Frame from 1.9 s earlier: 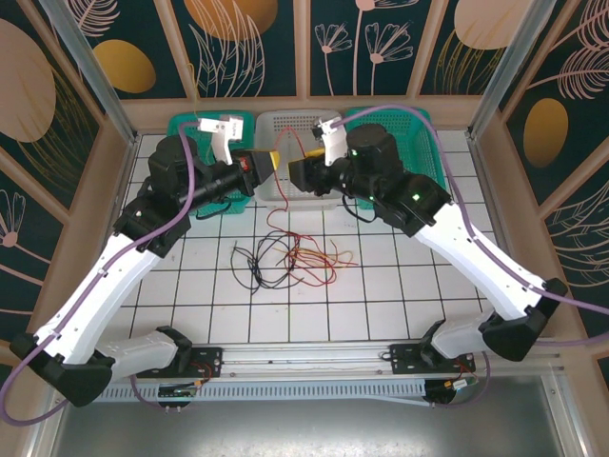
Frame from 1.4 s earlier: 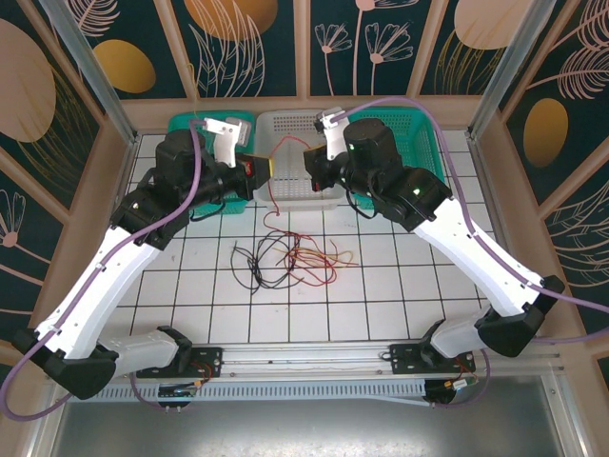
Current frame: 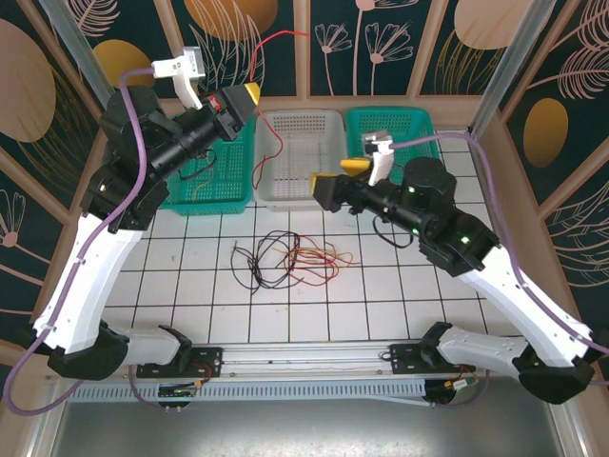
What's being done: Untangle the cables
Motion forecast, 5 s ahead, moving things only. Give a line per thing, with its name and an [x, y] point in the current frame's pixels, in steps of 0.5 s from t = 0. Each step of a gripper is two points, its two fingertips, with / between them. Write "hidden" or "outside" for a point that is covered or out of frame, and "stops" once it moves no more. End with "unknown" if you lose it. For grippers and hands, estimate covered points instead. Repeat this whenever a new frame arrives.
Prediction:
long red cable: [272, 119] [280, 124] [282, 126] [283, 135] [287, 146] [293, 156] [299, 166] [341, 167] [383, 169] stops
robot's left gripper: [254, 87]/[254, 87] [261, 86]/[261, 86] [262, 86]/[262, 86] [264, 97]/[264, 97] [268, 106]/[269, 106] [273, 114]/[273, 114] [258, 135]/[278, 126] [235, 202]/[253, 195] [240, 240]/[256, 236] [251, 253]/[260, 253] [253, 258]/[255, 258]
robot's right gripper: [313, 176]/[340, 165] [278, 170]/[300, 158] [275, 163]/[297, 151] [282, 146]/[307, 133] [284, 145]/[296, 138] [281, 151]/[284, 150] [305, 144]/[305, 144] [399, 84]/[399, 84] [394, 122]/[408, 130] [367, 153]/[382, 159] [347, 177]/[361, 182]

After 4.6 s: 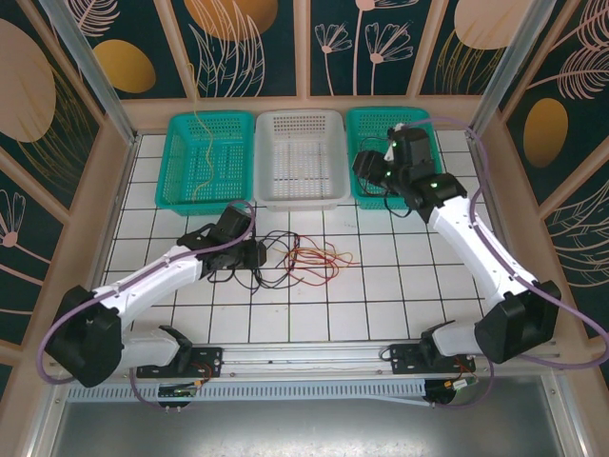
black cable: [267, 259] [267, 259] [275, 197] [279, 169] [285, 157] [286, 142] [282, 138] [301, 181] [297, 182] [294, 184] [292, 185]
black cable: [248, 267] [248, 267] [245, 268] [245, 268] [245, 268] [245, 268] [245, 268] [245, 268] [245, 268] [245, 268] [248, 248]
robot's left gripper: [251, 255]/[261, 255] [253, 256]/[255, 256] [257, 196]/[258, 196] [261, 169]/[261, 169] [267, 156]/[267, 156] [265, 140]/[265, 140] [268, 135]/[268, 135] [270, 138]/[290, 131] [236, 204]/[249, 199] [233, 248]/[244, 242] [238, 252]/[238, 252]
robot's right gripper: [359, 162]/[374, 168] [346, 176]/[360, 181] [313, 173]/[330, 176] [293, 171]/[310, 172] [278, 186]/[294, 187] [272, 203]/[288, 204] [315, 196]/[336, 201] [325, 200]/[347, 206] [307, 217]/[327, 220] [299, 220]/[319, 222] [300, 219]/[319, 221]

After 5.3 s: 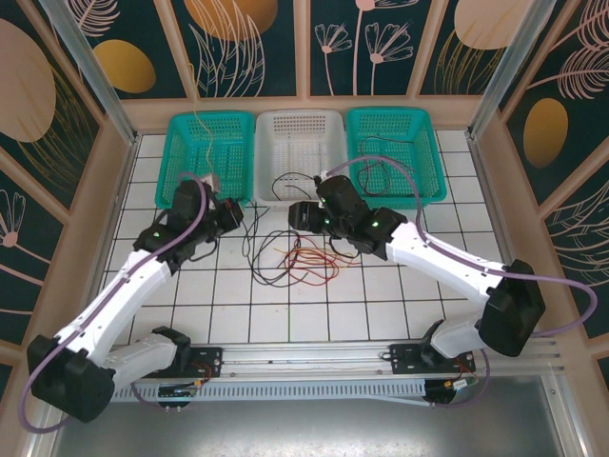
black cable: [251, 228] [267, 203] [272, 196] [280, 179] [277, 179] [277, 161] [293, 135] [290, 171] [288, 182] stops
robot's left gripper: [238, 211]/[238, 211] [255, 178]/[255, 178] [261, 178]/[261, 178] [264, 196]/[274, 196] [228, 176]/[228, 176] [217, 178]/[225, 178] [212, 202]/[232, 196] [224, 226]/[241, 220] [232, 240]/[246, 234] stops
robot's right gripper: [293, 214]/[312, 214] [267, 190]/[287, 185] [280, 184]/[280, 184] [287, 169]/[288, 169] [299, 170]/[300, 170] [297, 167]/[297, 167] [319, 119]/[319, 119] [309, 135]/[326, 137] [298, 228]/[314, 226] [291, 247]/[299, 246] [291, 247]/[296, 246]

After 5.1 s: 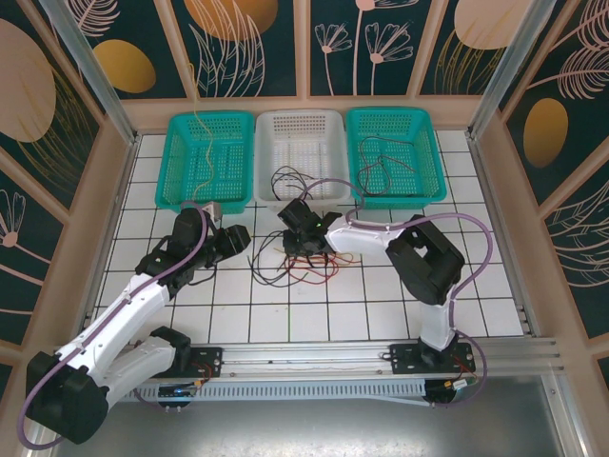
long red cable: [312, 257] [305, 248] [302, 233] [305, 214] [309, 206] [309, 201] [303, 205] [299, 207] [300, 205] [302, 188] [244, 180]
yellow cable: [317, 257] [313, 256] [303, 256] [293, 256] [302, 281] [309, 299] stops
short red cable: [312, 268] [307, 269] [294, 271] [285, 268] [284, 272] stops
robot's left gripper: [234, 239]/[246, 234] [239, 236]/[251, 231] [260, 216]/[269, 212] [277, 215]/[284, 215] [269, 214]/[276, 204] [266, 198]/[274, 189] [282, 208]/[288, 203] [290, 214]/[293, 213] [291, 216]/[293, 215] [274, 195]/[274, 195] [218, 176]/[218, 176]
robot's right gripper: [291, 247]/[296, 247] [293, 243]/[293, 243] [287, 209]/[287, 209] [291, 187]/[291, 187] [303, 163]/[303, 163] [297, 176]/[297, 176] [280, 187]/[280, 187] [278, 187]/[278, 186] [280, 183]/[280, 183] [342, 158]/[342, 158] [387, 167]/[387, 167]

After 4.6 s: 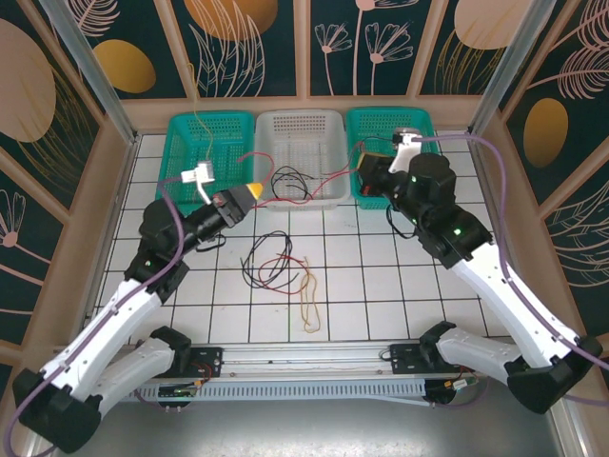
long red cable: [303, 183] [229, 180] [275, 182] [294, 146] [295, 157] [304, 191] [346, 183] [385, 170] stops
robot's left gripper: [260, 186]/[260, 186] [212, 178]/[212, 177] [243, 155]/[243, 155] [275, 147]/[275, 147] [278, 145]/[278, 145] [273, 142]/[273, 141] [233, 143]/[249, 133] [241, 204]/[256, 196] [235, 221]/[250, 213] [233, 227]/[246, 219] [232, 218]/[245, 211]
robot's right gripper: [362, 156]/[362, 156] [397, 164]/[397, 164] [318, 169]/[337, 166] [289, 182]/[308, 170] [272, 189]/[280, 183] [280, 184]/[281, 184] [350, 114]/[350, 114] [375, 123]/[384, 126] [349, 150]/[362, 152] [303, 278]/[314, 278] [306, 294]/[310, 294]

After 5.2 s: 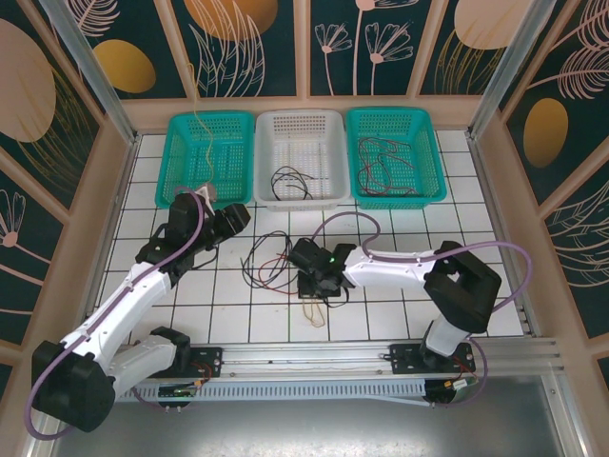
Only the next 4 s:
yellow cable: [312, 296] [316, 274] [320, 251] [322, 231] [317, 218] [311, 206] [324, 197] [341, 188] [354, 181]
short red cable: [284, 274] [293, 270] [303, 267] [311, 266] [317, 280] [323, 293] stops
robot's left gripper: [233, 219]/[246, 211] [239, 214]/[251, 208] [259, 206]/[267, 202] [289, 223]/[296, 221] [293, 219]/[300, 217] [295, 202]/[295, 202] [278, 219]/[278, 219] [282, 241]/[283, 241] [283, 241]/[283, 241]
robot's right gripper: [310, 292]/[310, 292] [334, 252]/[334, 252] [337, 227]/[337, 227] [320, 222]/[320, 222] [306, 217]/[306, 217] [310, 216]/[310, 216] [391, 168]/[391, 168] [406, 129]/[406, 129] [411, 117]/[411, 117]

